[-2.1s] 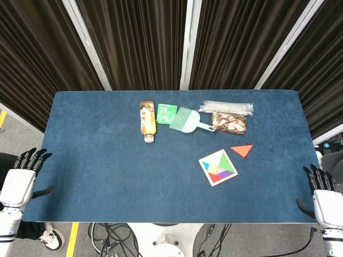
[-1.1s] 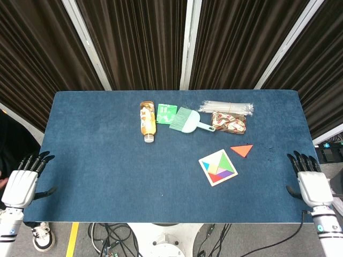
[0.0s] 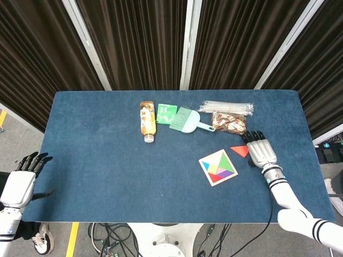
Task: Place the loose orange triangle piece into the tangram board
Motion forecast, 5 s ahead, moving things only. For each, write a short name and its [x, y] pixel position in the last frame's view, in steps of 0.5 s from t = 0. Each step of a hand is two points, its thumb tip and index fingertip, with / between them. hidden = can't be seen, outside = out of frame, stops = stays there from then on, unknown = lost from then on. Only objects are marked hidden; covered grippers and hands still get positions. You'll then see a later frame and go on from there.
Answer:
orange triangle piece: [242, 150] [242, 150] [242, 151] [241, 151] [232, 150] [221, 155] [215, 158] stops
right robot hand: [249, 161]/[242, 136] [246, 158]/[239, 140] [245, 158]/[239, 142] [244, 158]/[238, 143] [236, 158]/[230, 141] [225, 163]/[217, 147] [220, 166]/[211, 150] [218, 167]/[208, 151] [217, 170]/[209, 154] [219, 168]/[210, 153] [219, 167]/[210, 152]

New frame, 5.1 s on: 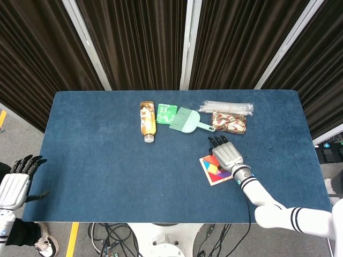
right robot hand: [219, 167]/[210, 152] [220, 167]/[212, 152] [221, 166]/[209, 145] [217, 166]/[203, 143] [216, 166]/[201, 141] [214, 178]/[208, 154] [214, 183]/[213, 163] [214, 184]/[214, 166] [214, 184]/[212, 165] [214, 185]/[212, 165] [213, 187]/[211, 168]

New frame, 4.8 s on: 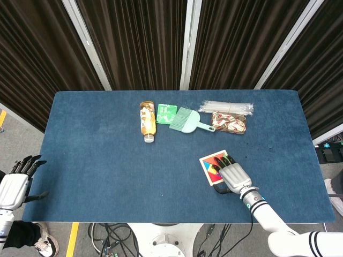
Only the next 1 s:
right robot hand: [214, 185]/[212, 166] [212, 190]/[210, 171] [221, 175]/[220, 153]

